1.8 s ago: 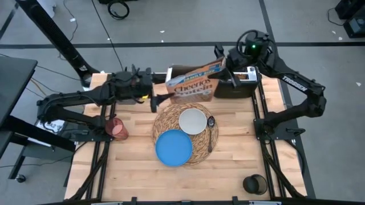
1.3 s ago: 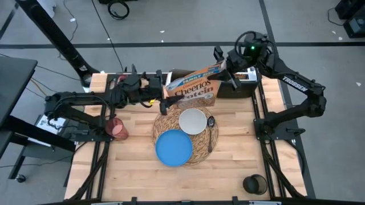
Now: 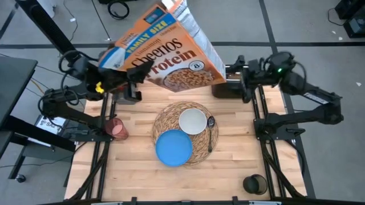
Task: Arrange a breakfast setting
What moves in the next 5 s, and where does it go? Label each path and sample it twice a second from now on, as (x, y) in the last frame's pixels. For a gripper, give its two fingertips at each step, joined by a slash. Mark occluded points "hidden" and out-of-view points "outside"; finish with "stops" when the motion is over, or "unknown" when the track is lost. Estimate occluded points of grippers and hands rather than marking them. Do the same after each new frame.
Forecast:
orange Cheerios cereal box: (168, 50) (167, 48) (172, 48) (179, 48) (185, 54) (202, 69) (219, 85) (228, 100) (230, 108) (227, 109) (224, 109)
robot's left gripper: (153, 57)/(153, 60) (151, 53)/(152, 56) (156, 54)/(157, 57) (169, 55)/(170, 59) (169, 63)/(170, 77) (158, 105)/(158, 118) (151, 99)/(157, 108) (152, 83)/(158, 88) (153, 85)/(159, 90) (154, 86)/(159, 91) (154, 87)/(160, 93)
robot's right gripper: (221, 87)/(218, 72) (205, 94)/(202, 76) (206, 82)/(205, 63) (206, 77)/(205, 62) (210, 77)/(209, 63) (222, 88)/(221, 76) (243, 99)/(240, 88) (253, 111)/(250, 100) (252, 116)/(250, 106) (246, 117)/(245, 107) (245, 114)/(245, 105)

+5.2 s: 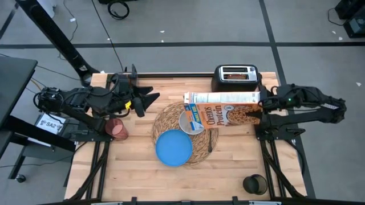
orange Cheerios cereal box: (222, 109) (222, 109) (222, 109) (222, 107) (225, 104) (224, 106) (225, 105) (226, 105) (231, 104) (235, 100) (237, 96)
robot's left gripper: (154, 88)/(160, 94) (156, 96)/(161, 103) (156, 104)/(160, 112) (156, 104)/(160, 112) (156, 104)/(160, 112) (156, 104)/(160, 112) (156, 104)/(160, 112) (156, 104)/(160, 112) (160, 96)/(162, 106) (155, 76)/(154, 89) (155, 74)/(153, 85)
robot's right gripper: (244, 114)/(244, 103) (243, 112)/(243, 101) (245, 112)/(244, 100) (247, 110)/(246, 98) (248, 109)/(248, 97) (249, 110)/(248, 98) (249, 109)/(248, 97) (250, 109)/(249, 97) (254, 108)/(254, 97) (257, 108)/(256, 97) (258, 106)/(256, 96)

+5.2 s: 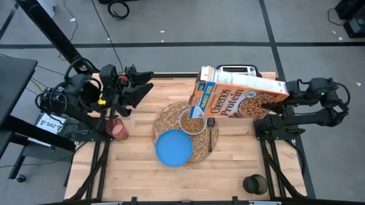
orange Cheerios cereal box: (237, 94) (252, 61) (250, 41) (222, 43) (207, 47) (201, 51) (195, 53) (188, 58) (182, 63) (181, 68) (181, 71)
robot's left gripper: (155, 74)/(153, 85) (146, 63)/(147, 78) (156, 56)/(162, 70) (175, 67)/(179, 83) (195, 71)/(196, 89) (194, 63)/(193, 79) (186, 58)/(186, 69) (170, 44)/(174, 52) (170, 61)/(172, 67) (165, 75)/(167, 81) (170, 74)/(172, 79)
robot's right gripper: (259, 105)/(257, 94) (276, 83)/(271, 73) (263, 69)/(257, 57) (235, 75)/(229, 63) (229, 75)/(225, 64) (220, 80)/(217, 68) (219, 86)/(218, 69) (229, 94)/(230, 76) (209, 94)/(217, 78) (187, 89)/(200, 75) (180, 85)/(194, 73)

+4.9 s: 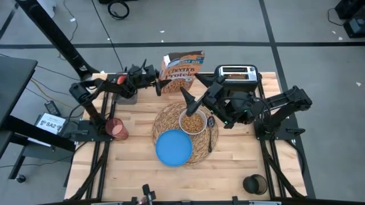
robot's left gripper: (169, 75)/(171, 80) (170, 73)/(173, 79) (162, 71)/(165, 79) (144, 74)/(150, 82) (121, 78)/(131, 81) (119, 75)/(129, 77) (119, 80)/(129, 82) (121, 78)/(132, 79) stops
robot's right gripper: (180, 86)/(194, 73) (182, 85)/(196, 73) (190, 80)/(204, 68) (198, 75)/(211, 62) (209, 80)/(219, 64) (216, 86)/(224, 69) (220, 86)/(227, 70) (222, 83)/(230, 68) (223, 86)/(230, 70) stops

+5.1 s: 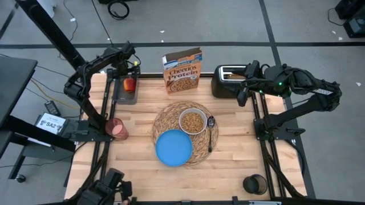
red apple: (129, 85) (129, 89) (130, 89) (131, 90) (131, 90) (131, 89) (129, 82) (136, 85) (155, 99) (166, 111) (169, 114)
robot's left gripper: (121, 79)/(132, 78) (123, 85)/(134, 82) (125, 83)/(136, 81) (130, 84)/(138, 81) (132, 84)/(136, 83) (133, 83)/(134, 83) (130, 72)/(131, 72) (134, 73)/(134, 73) (155, 89)/(156, 89) (169, 107)/(169, 107) (173, 110)/(174, 110)
robot's right gripper: (223, 87)/(230, 72) (223, 88)/(230, 72) (223, 87)/(230, 73) (222, 87)/(229, 73) (222, 87)/(229, 73) (222, 87)/(229, 73) (223, 83)/(230, 66) (227, 100)/(226, 80) (224, 120)/(222, 101) (212, 132)/(215, 116) (203, 130)/(208, 115)

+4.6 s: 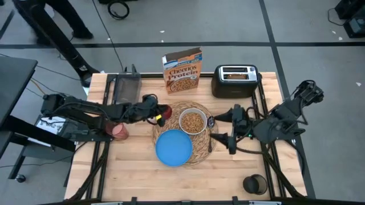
robot's left gripper: (168, 106)/(168, 107) (173, 110)/(173, 110) (172, 107)/(172, 107) (173, 110)/(173, 111) (171, 109)/(174, 111) (170, 106)/(174, 110) (165, 104)/(169, 110) (126, 128)/(131, 133) (117, 131)/(123, 134) (121, 132)/(122, 132) (131, 125)/(132, 125)
robot's right gripper: (209, 134)/(213, 119) (203, 129)/(208, 114) (202, 130)/(207, 114) (202, 128)/(206, 113) (202, 132)/(205, 116) (202, 134)/(205, 118) (210, 130)/(216, 116) (206, 125)/(212, 111) (201, 126)/(206, 112) (201, 127)/(203, 111) (177, 126)/(177, 109)

